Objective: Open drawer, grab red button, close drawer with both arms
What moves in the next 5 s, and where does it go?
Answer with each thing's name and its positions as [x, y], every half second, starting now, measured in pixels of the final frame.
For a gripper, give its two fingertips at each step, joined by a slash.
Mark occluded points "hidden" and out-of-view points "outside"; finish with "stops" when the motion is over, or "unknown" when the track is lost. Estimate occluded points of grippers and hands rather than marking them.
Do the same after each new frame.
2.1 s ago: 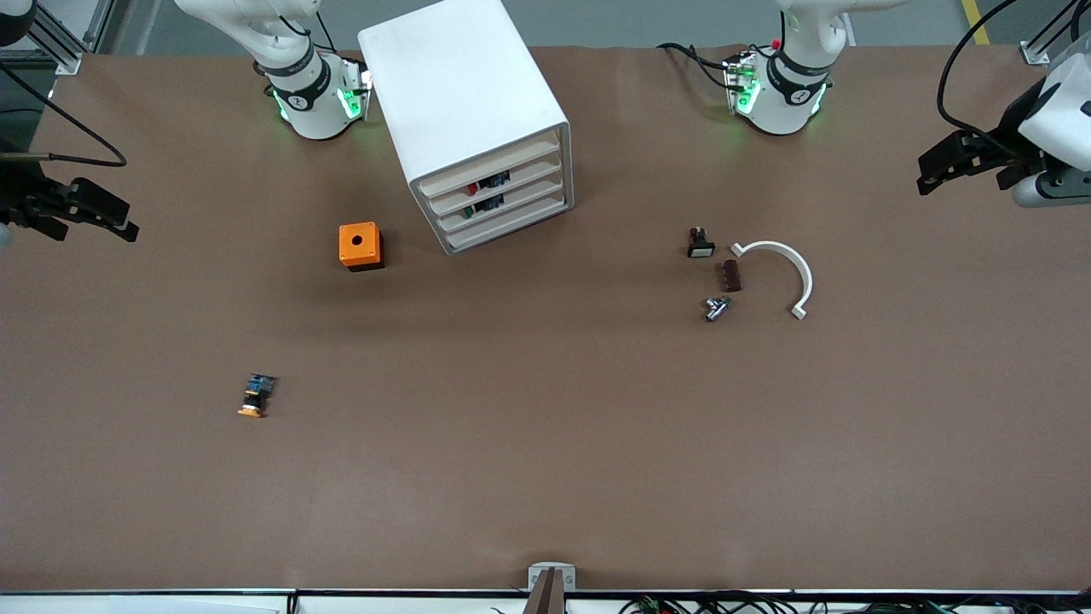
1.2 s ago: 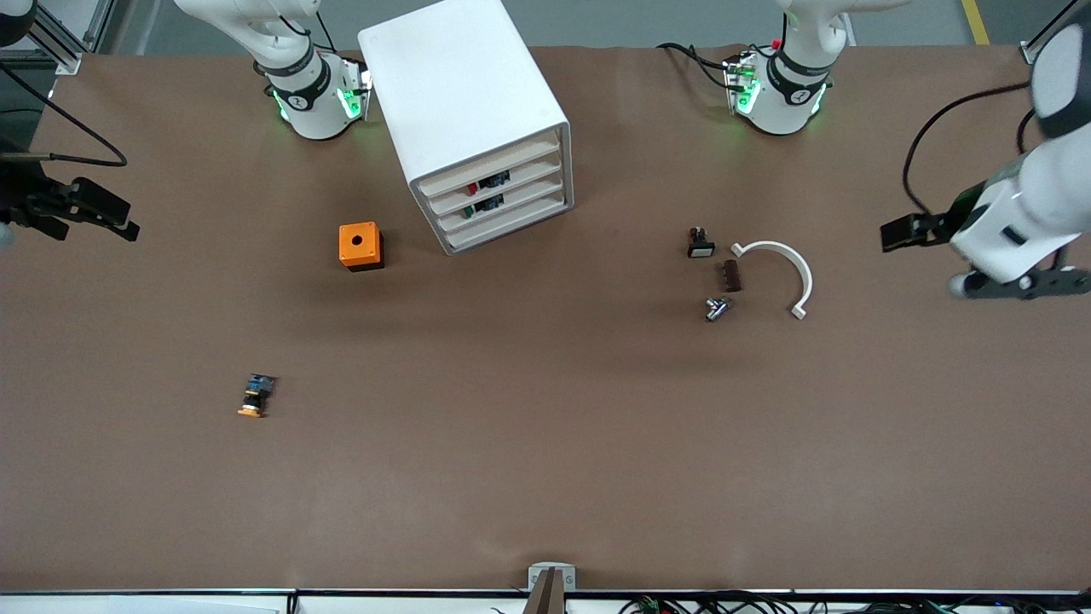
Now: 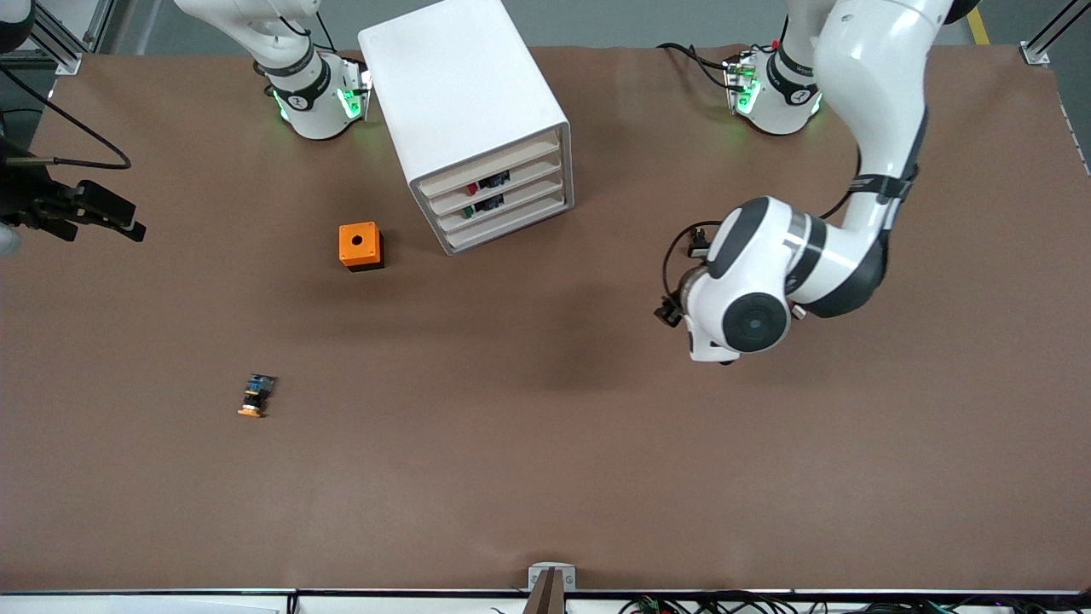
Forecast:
white drawer: [476, 142] [476, 142] [476, 142] [476, 142] [476, 142] [476, 142] [488, 168] [508, 207] [515, 222] stops
red push button: [489, 182] [489, 182] [489, 182] [489, 182] [489, 182] [489, 182] [503, 208] [522, 248] [528, 264] stops
robot's left gripper: [665, 299]/[700, 261] [599, 282]/[610, 236] [554, 248]/[549, 205] [529, 217]/[517, 185] [520, 198]/[511, 177] [518, 182]/[514, 171] [531, 207]/[529, 202] [557, 258]/[555, 253] [570, 286]/[563, 258] [660, 341]/[653, 300] [716, 346]/[714, 300]
robot's right gripper: [78, 235]/[141, 235] [79, 232]/[141, 233] [61, 232]/[125, 234] [62, 236]/[125, 238] [64, 233]/[127, 235] [62, 232]/[126, 235] [66, 231]/[129, 235] [98, 229]/[157, 237] [218, 224]/[267, 249] [368, 240]/[405, 277] [483, 235]/[512, 274]

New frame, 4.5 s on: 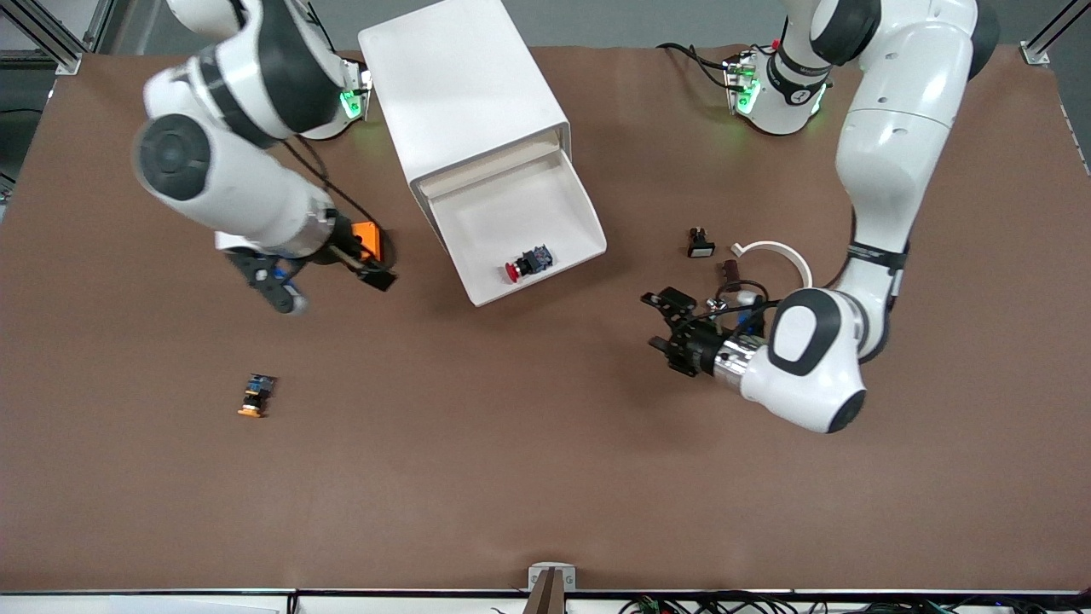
white drawer: [515, 222] [515, 222] [515, 222] [515, 222] [515, 222] [515, 222] [515, 222] [505, 201] [490, 170] [478, 146] [476, 142]
red push button: [528, 264] [528, 264] [528, 264] [528, 264] [515, 266] [416, 307] [296, 372] [269, 400] [281, 410] [293, 407] [295, 406]
robot's left gripper: [650, 338]/[643, 298] [717, 346]/[714, 301] [716, 351]/[722, 303] [699, 371]/[716, 322] [654, 363]/[683, 322] [626, 340]/[672, 319] [570, 309]/[615, 293] [543, 283]/[585, 261] [512, 240]/[555, 224] [497, 210]/[540, 196] [492, 206]/[535, 193]
robot's right gripper: [353, 240]/[391, 277] [474, 236]/[503, 275] [522, 237]/[548, 273] [530, 245]/[547, 267] [526, 247]/[538, 263] [428, 281]/[445, 296] [281, 355]/[302, 361] [268, 397]/[287, 399] [277, 401]/[296, 402] [283, 396]/[304, 397] [251, 404]/[295, 407]

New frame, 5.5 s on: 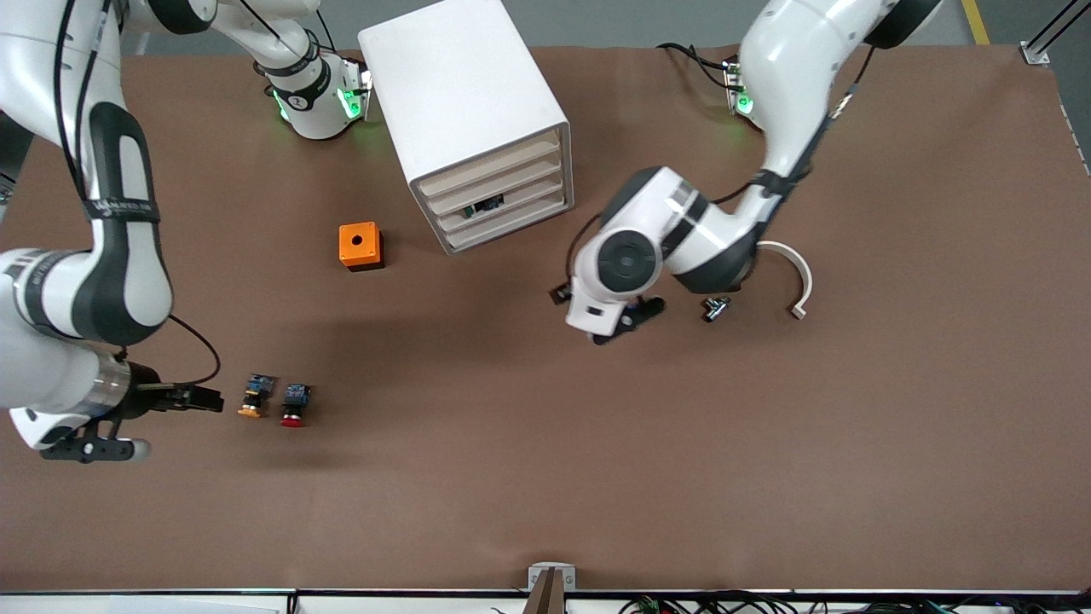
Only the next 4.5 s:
robot's left gripper: [570, 293]/[613, 269] [697, 329]/[746, 298] [812, 315]/[868, 286] [864, 283]/[926, 255] [923, 251]/[994, 234] [938, 224]/[1016, 211] [932, 199]/[1010, 191] [935, 191]/[1012, 183] [916, 190]/[989, 184] [920, 201]/[994, 195]
robot's right gripper: [164, 405]/[216, 405] [68, 337]/[128, 337] [29, 258]/[93, 256] [59, 247]/[120, 247] [74, 230]/[140, 239] [31, 235]/[102, 243] stops

